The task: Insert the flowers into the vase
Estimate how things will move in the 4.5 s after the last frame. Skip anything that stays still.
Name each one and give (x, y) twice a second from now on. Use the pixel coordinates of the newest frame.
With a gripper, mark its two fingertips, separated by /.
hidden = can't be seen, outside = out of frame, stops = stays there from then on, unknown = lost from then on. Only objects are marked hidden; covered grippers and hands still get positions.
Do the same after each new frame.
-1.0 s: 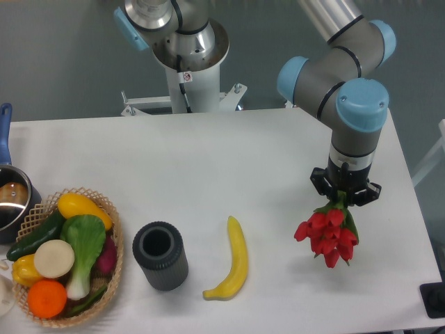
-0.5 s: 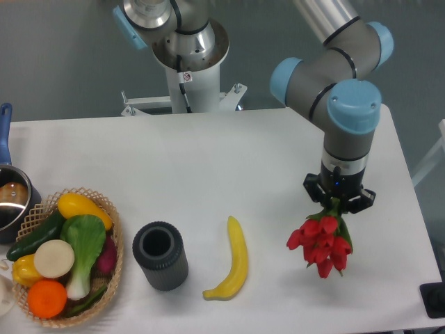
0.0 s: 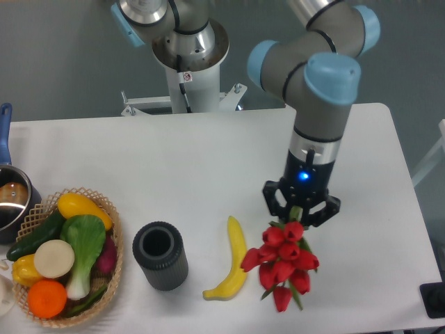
red tulip bouquet: (284, 260) (214, 250) (128, 229) (84, 235) (72, 242) (87, 250) (97, 253) (116, 250) (142, 243) (147, 227)
gripper: (355, 183)/(354, 182) (317, 183)/(313, 182) (255, 182)/(246, 178) (218, 205)/(208, 198) (229, 206)/(219, 199) (231, 211)/(220, 203) (223, 221)/(211, 211) (243, 229)/(209, 204) (271, 219)/(234, 196) (349, 183)/(306, 173)

